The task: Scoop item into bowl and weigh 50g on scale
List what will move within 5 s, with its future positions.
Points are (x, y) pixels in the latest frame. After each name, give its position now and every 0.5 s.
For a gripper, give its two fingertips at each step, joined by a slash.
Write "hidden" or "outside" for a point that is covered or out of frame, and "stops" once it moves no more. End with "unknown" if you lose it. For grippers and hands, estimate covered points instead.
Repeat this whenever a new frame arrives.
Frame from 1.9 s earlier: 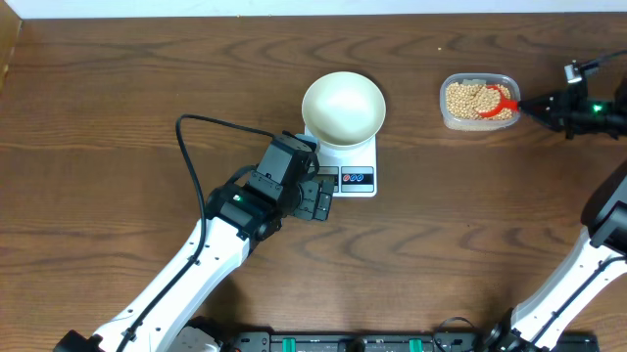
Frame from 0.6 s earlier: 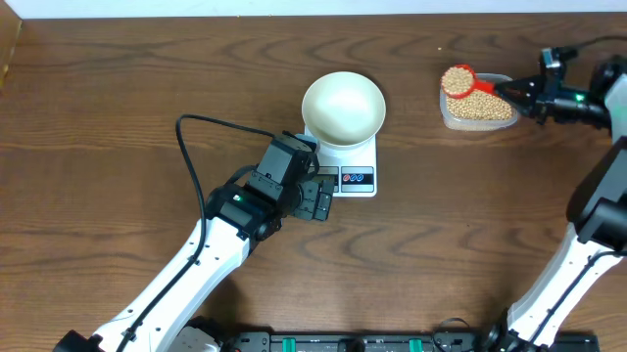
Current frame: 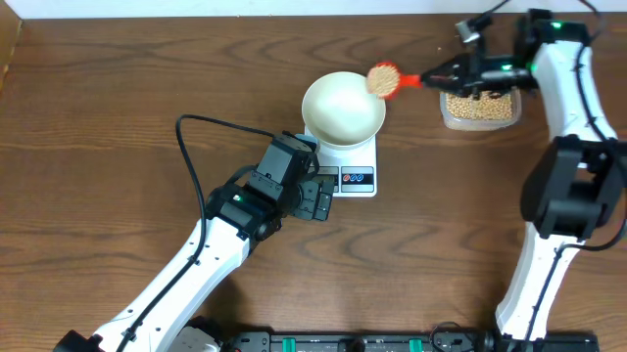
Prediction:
red measuring scoop: (394, 80) (366, 99) (361, 99) (362, 93) (363, 88) (358, 86) (364, 78) (372, 73) (363, 89) stops
robot's right gripper: (419, 81)/(419, 81) (388, 94)/(388, 94) (375, 89)/(375, 89) (368, 85)/(368, 85) (370, 85)/(370, 85) (359, 86)/(359, 86) (387, 71)/(387, 71) (395, 65)/(395, 65) (389, 77)/(389, 77) (369, 92)/(369, 92) (364, 91)/(364, 91)

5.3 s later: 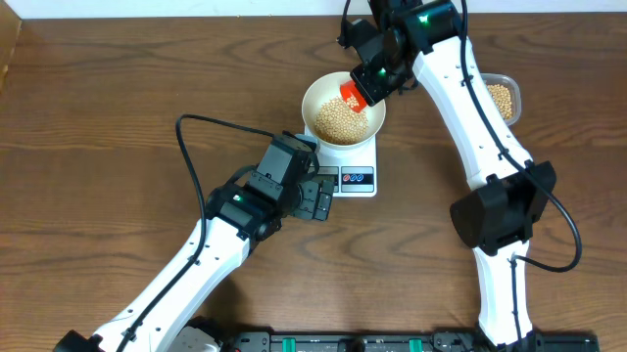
red measuring scoop: (359, 93) (367, 87) (374, 84) (380, 81) (461, 63) (496, 70) (484, 65) (461, 59) (449, 49) (415, 58) (378, 72)
robot's right gripper: (363, 91)/(363, 91) (364, 88)/(364, 88) (400, 74)/(400, 74) (398, 75)/(398, 75) (488, 61)/(488, 61) (512, 68)/(512, 68) (502, 63)/(502, 63) (478, 56)/(478, 56) (474, 54)/(474, 54) (442, 52)/(442, 52) (388, 71)/(388, 71)

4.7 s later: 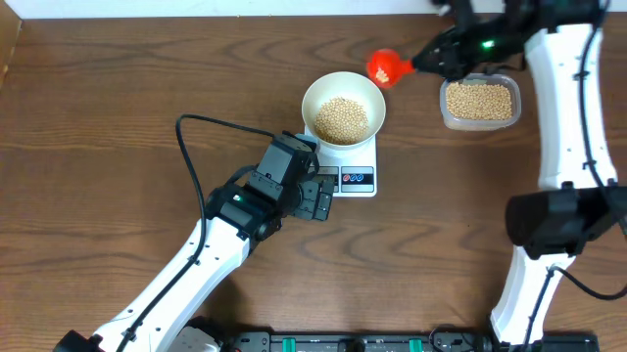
red measuring scoop: (394, 67) (367, 76) (365, 76) (366, 75) (366, 71) (432, 59) (471, 74) (474, 90) stops
robot's right gripper: (413, 65)/(413, 65) (379, 74)/(379, 74) (374, 76)/(374, 76) (378, 73)/(378, 73) (378, 71)/(378, 71) (435, 54)/(435, 54) (507, 75)/(507, 75) (477, 89)/(477, 89) (475, 87)/(475, 87) (477, 82)/(477, 82) (475, 86)/(475, 86)

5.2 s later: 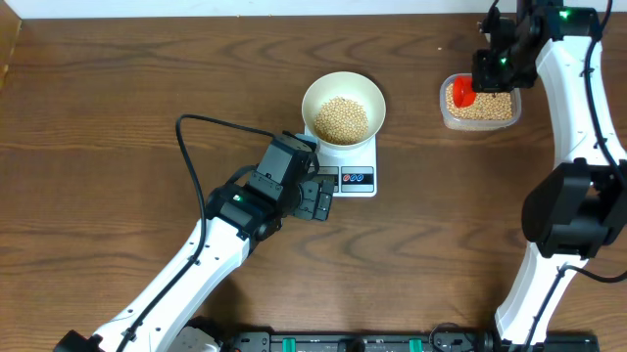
red measuring scoop: (469, 89) (462, 94) (478, 91) (442, 62) (392, 70) (368, 80) (364, 84) (364, 84) (362, 86) stops
robot's right gripper: (473, 85)/(473, 85) (465, 91)/(465, 91) (484, 86)/(484, 86) (458, 62)/(458, 62) (402, 72)/(402, 72) (381, 78)/(381, 78) (377, 82)/(377, 82) stops

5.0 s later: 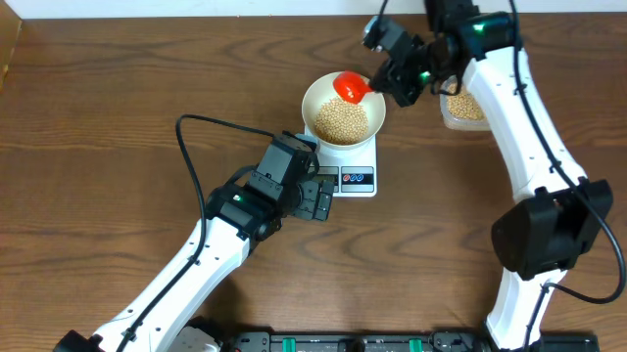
red measuring scoop: (359, 87) (378, 70) (388, 66) (452, 81) (502, 90) (503, 90) (497, 93) (490, 96) (493, 102) (493, 111) (489, 115)
robot's right gripper: (375, 84)/(375, 84) (402, 69)/(402, 69) (412, 66)/(412, 66) (487, 79)/(487, 79) (515, 88)/(515, 88) (505, 82)/(505, 82) (519, 67)/(519, 67) (500, 95)/(500, 95) (495, 94)/(507, 100) (489, 101)/(516, 115) (493, 112)/(525, 126)

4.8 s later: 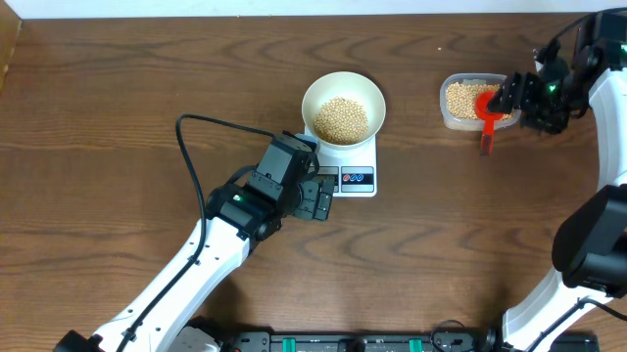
robot's right gripper: (489, 106)/(520, 120) (525, 103)/(565, 118) (554, 129)/(618, 147) (549, 161)/(614, 181) (552, 137)/(619, 151) (562, 125)/outside (526, 142)/(598, 139) (484, 184)/(545, 178) (472, 198)/(529, 191) stops

